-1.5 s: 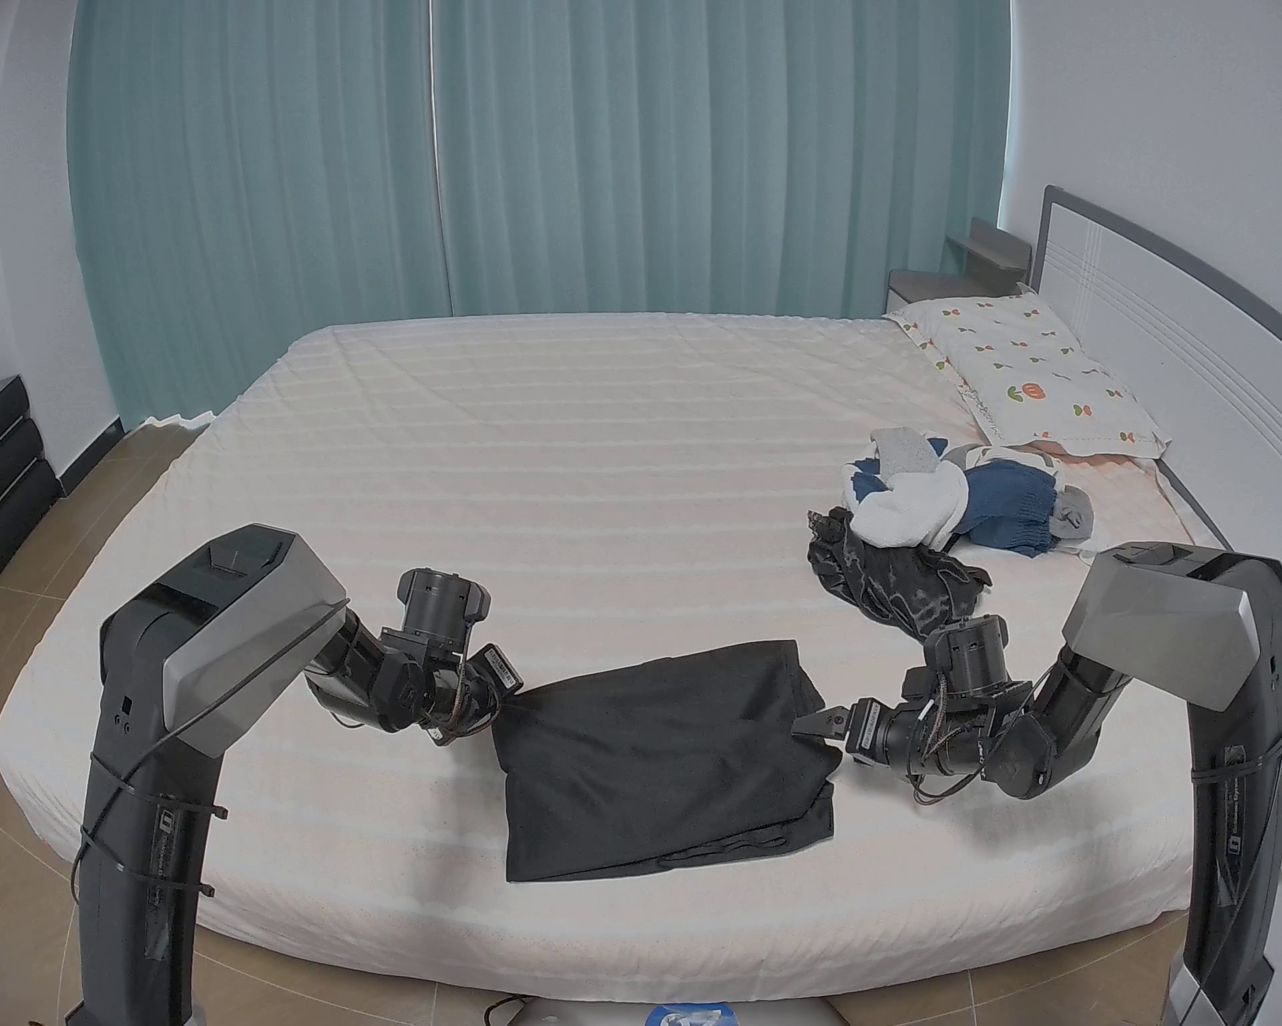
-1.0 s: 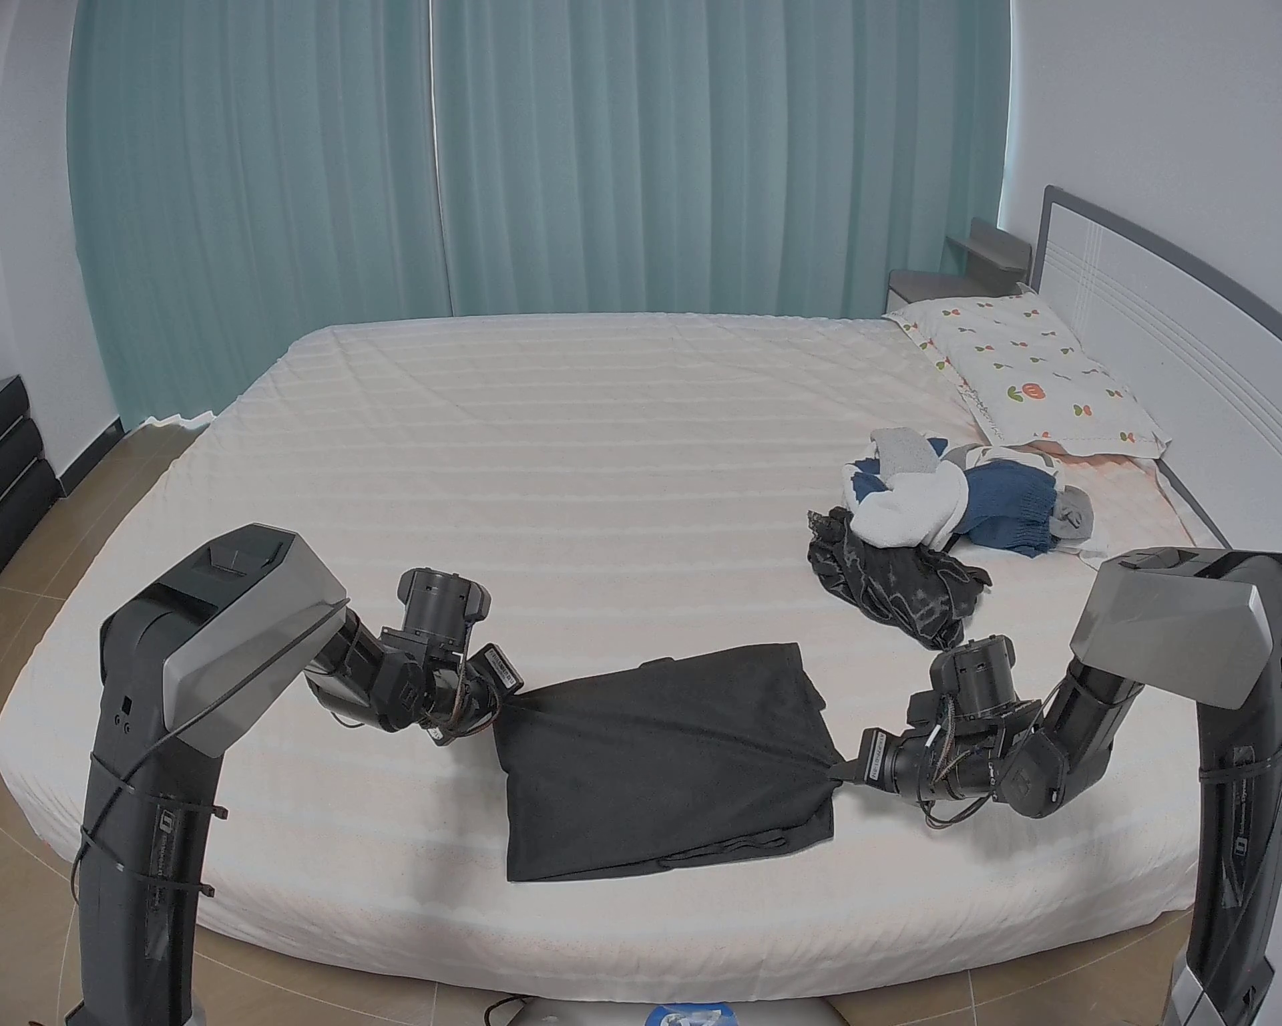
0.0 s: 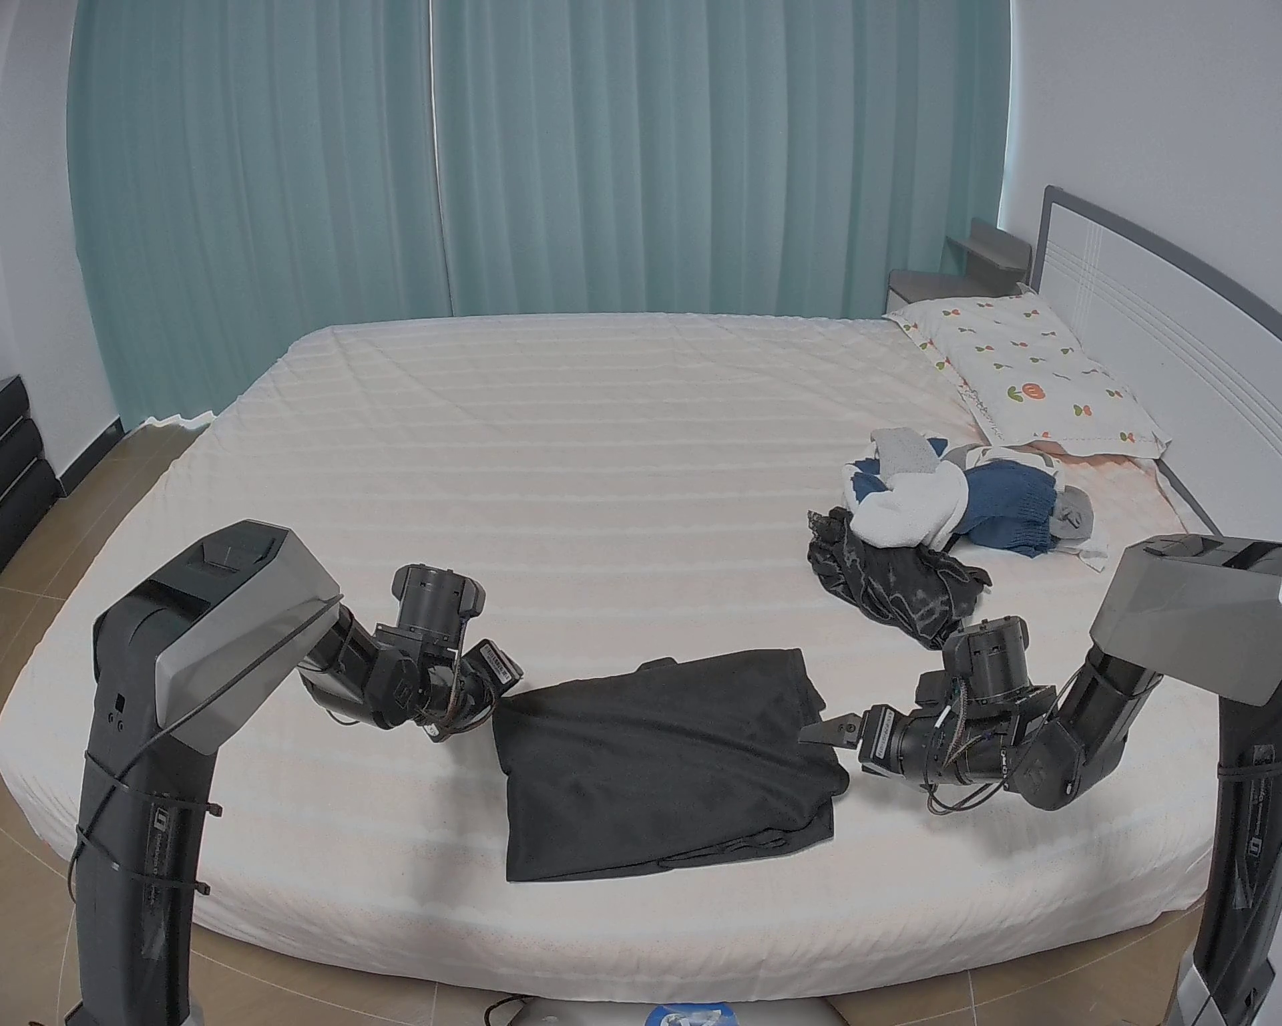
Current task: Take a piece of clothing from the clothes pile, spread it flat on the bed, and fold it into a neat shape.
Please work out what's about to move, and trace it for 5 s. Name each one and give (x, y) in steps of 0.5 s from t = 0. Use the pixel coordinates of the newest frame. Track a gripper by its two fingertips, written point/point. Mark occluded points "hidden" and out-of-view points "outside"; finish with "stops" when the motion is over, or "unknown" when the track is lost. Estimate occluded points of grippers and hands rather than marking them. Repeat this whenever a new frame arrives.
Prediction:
robot's left gripper: (471, 711)/(519, 673) (452, 698)/(508, 637) (447, 692)/(500, 629) (447, 689)/(501, 627) (449, 692)/(503, 630) (450, 693)/(504, 631) (451, 695)/(506, 634) (483, 709)/(548, 660) (513, 687)/(517, 684) (506, 667)/(510, 664) (505, 673)/(509, 670)
robot's right gripper: (805, 729)/(866, 760) (779, 649)/(838, 689) (745, 627)/(805, 666) (764, 631)/(813, 664) (797, 637)/(800, 640) (803, 634)/(806, 636) (788, 615)/(843, 658) (816, 655)/(872, 700) (810, 674)/(867, 718) (785, 738)/(849, 764) (817, 778)/(829, 781)

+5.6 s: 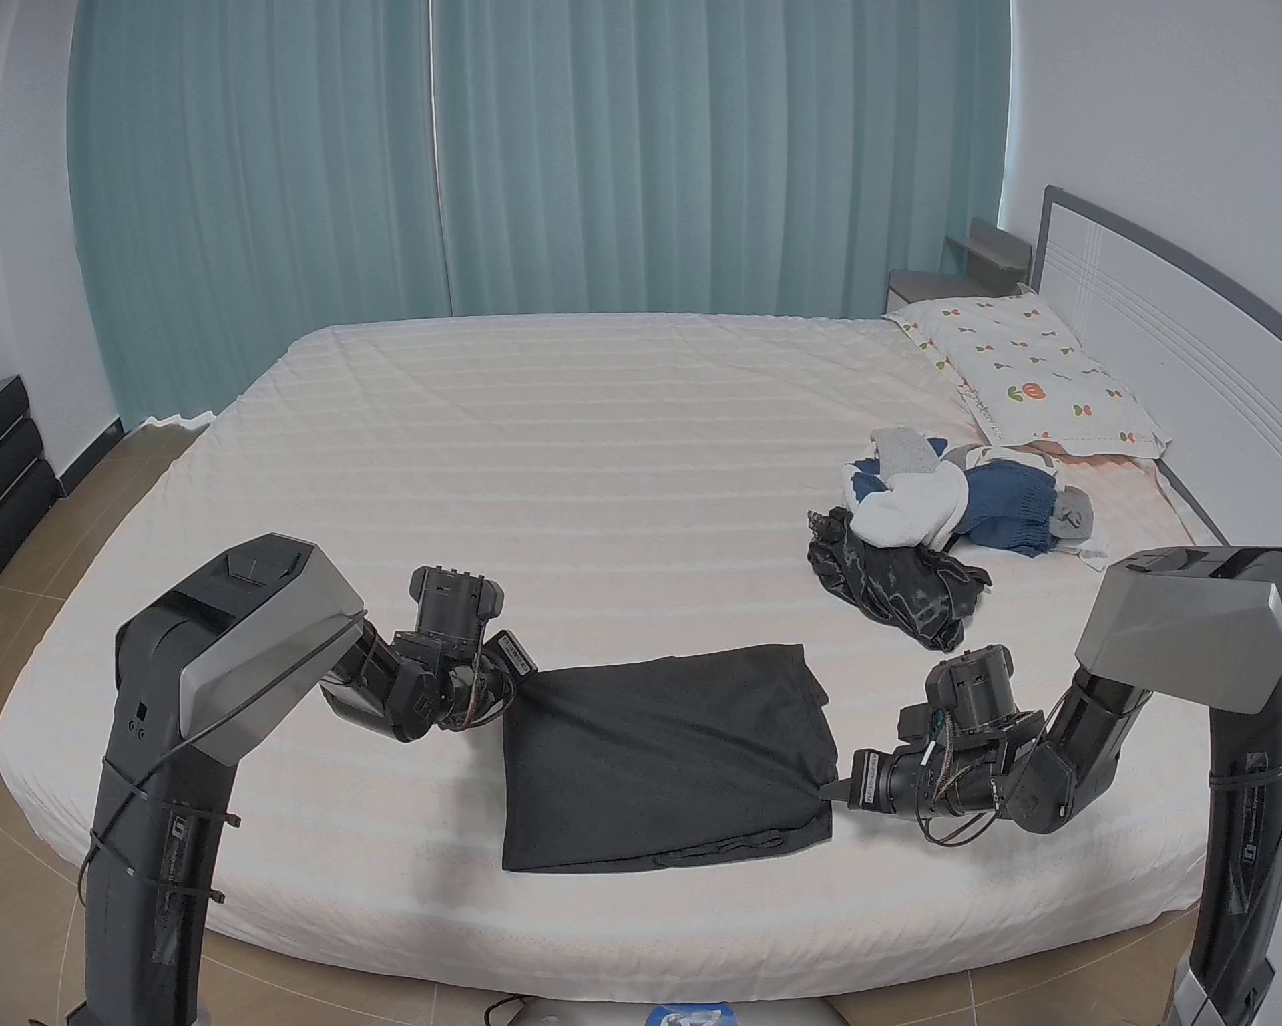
black folded garment: (669, 761) (669, 761) (669, 761) (669, 761) (667, 731) (652, 733) (638, 735) (623, 737) stops
robot's left gripper: (506, 675)/(510, 672) (470, 703)/(533, 652) (475, 711)/(540, 659) (454, 736)/(513, 678) (455, 736)/(514, 677) (465, 725)/(526, 669) (457, 733)/(526, 694) (468, 729)/(533, 692) (472, 738)/(538, 704) (498, 719)/(503, 717) (494, 719)/(498, 717)
robot's right gripper: (825, 786)/(828, 787) (810, 759)/(874, 781) (855, 687)/(897, 746) (859, 710)/(900, 766) (858, 719)/(899, 775) (859, 708)/(897, 762) (858, 720)/(898, 773) stops

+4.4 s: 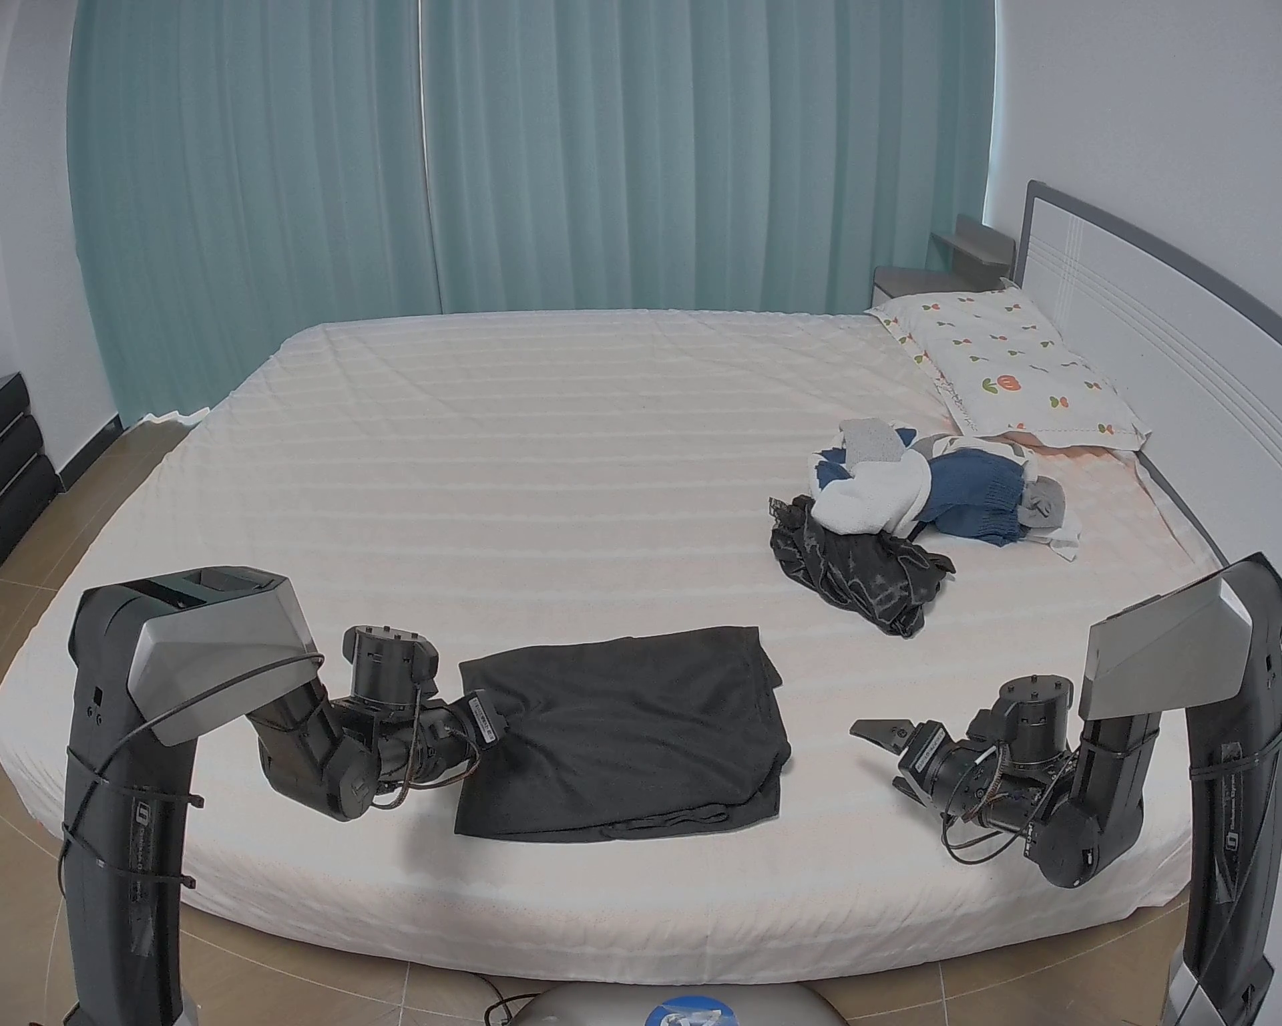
black folded garment: (623, 737) (625, 738) (627, 739) (619, 745) (619, 751) (619, 757) stops
robot's left gripper: (500, 724)/(504, 721) (495, 720)/(500, 718) (492, 720)/(496, 718) (483, 726)/(487, 724) (480, 733)/(484, 731) (459, 730)/(511, 702) (459, 695)/(523, 658) (478, 663)/(482, 659) stops
robot's right gripper: (858, 722)/(898, 774) (859, 723)/(898, 776) (859, 722)/(898, 775) (859, 722)/(898, 775) (859, 723)/(898, 775) (859, 723)/(898, 775) (857, 724)/(897, 776) (855, 724)/(896, 774) (759, 773)/(819, 803) (687, 797)/(750, 809) (737, 825)/(741, 825)

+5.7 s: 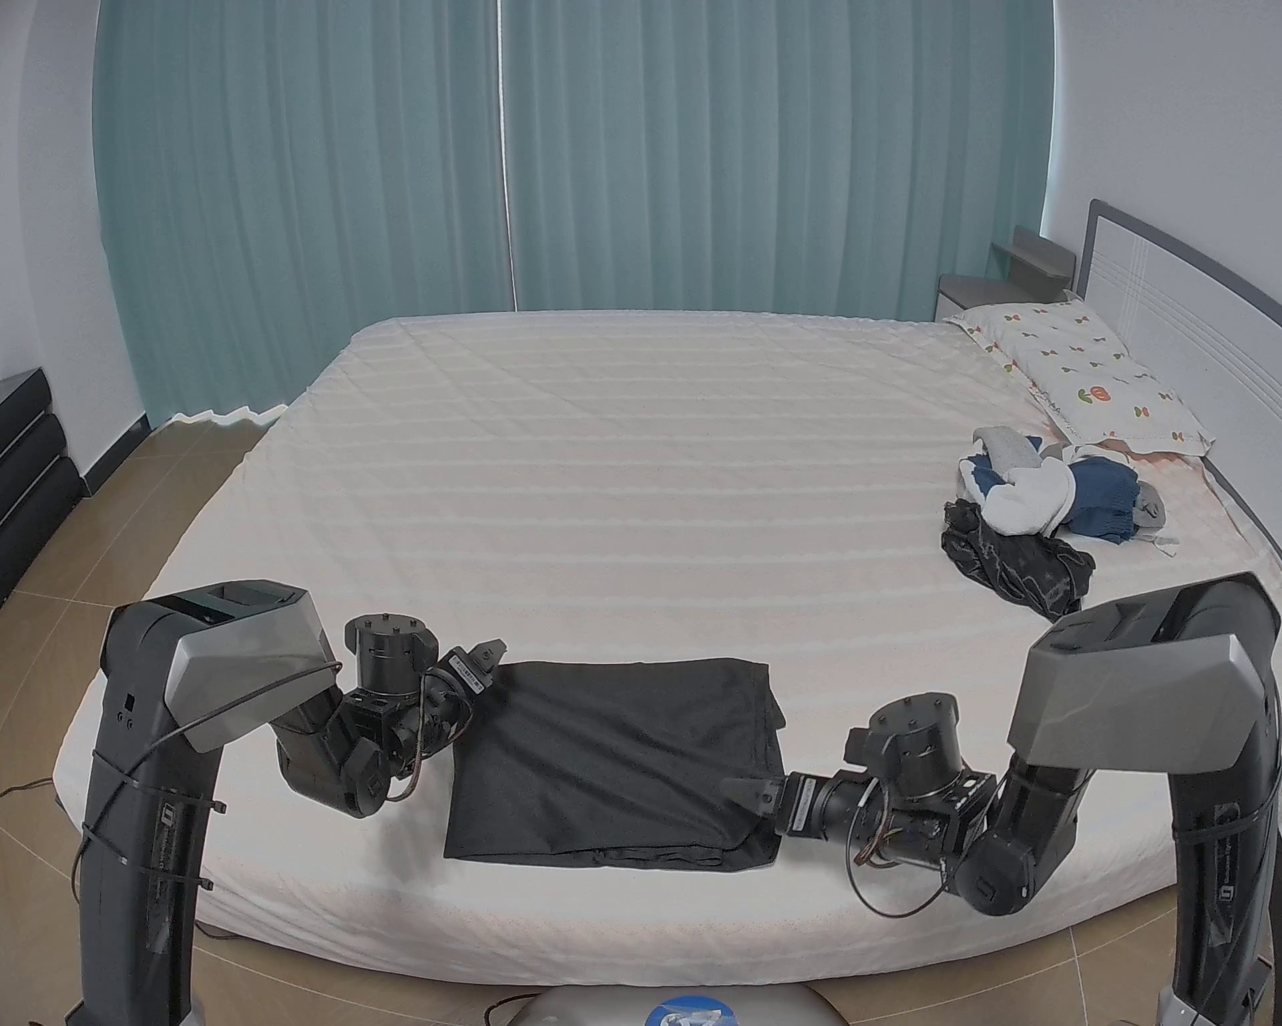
robot's left gripper: (445, 695)/(499, 645) (428, 687)/(472, 627) stops
robot's right gripper: (731, 777)/(806, 790) (738, 652)/(807, 685) (720, 631)/(786, 666) (727, 641)/(780, 670) (764, 636)/(768, 638) (748, 632)/(779, 651) (719, 637)/(774, 668) (752, 647)/(756, 649) (764, 641)/(768, 643) (768, 641)/(771, 644) (765, 646)/(774, 652)

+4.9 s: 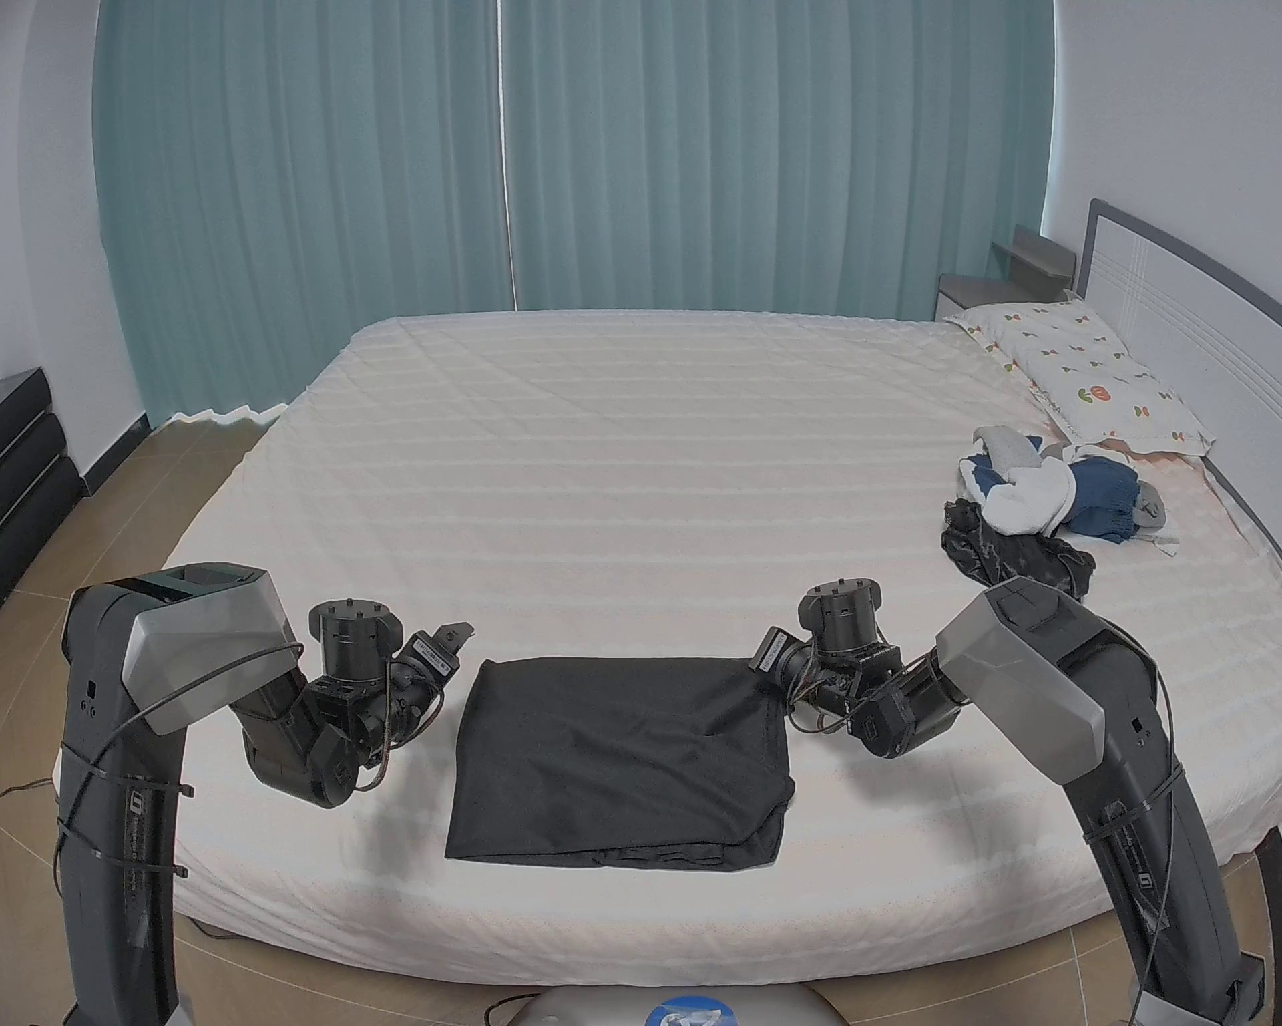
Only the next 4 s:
robot's left gripper: (425, 689)/(470, 629) (424, 692)/(470, 632) (402, 665)/(453, 605) (303, 630)/(364, 567) (192, 660)/(257, 609) (56, 731)/(129, 716) outside/(46, 796) (6, 826)/(87, 850) (59, 854)/(151, 903)
robot's right gripper: (768, 648)/(771, 650) (763, 634)/(823, 672) (866, 640)/(926, 686) (1030, 618)/(1084, 662) (1145, 732)/(1196, 736) (1201, 836)/(1261, 794) (1254, 828)/outside (1234, 838)/outside (1203, 866)/(1270, 820)

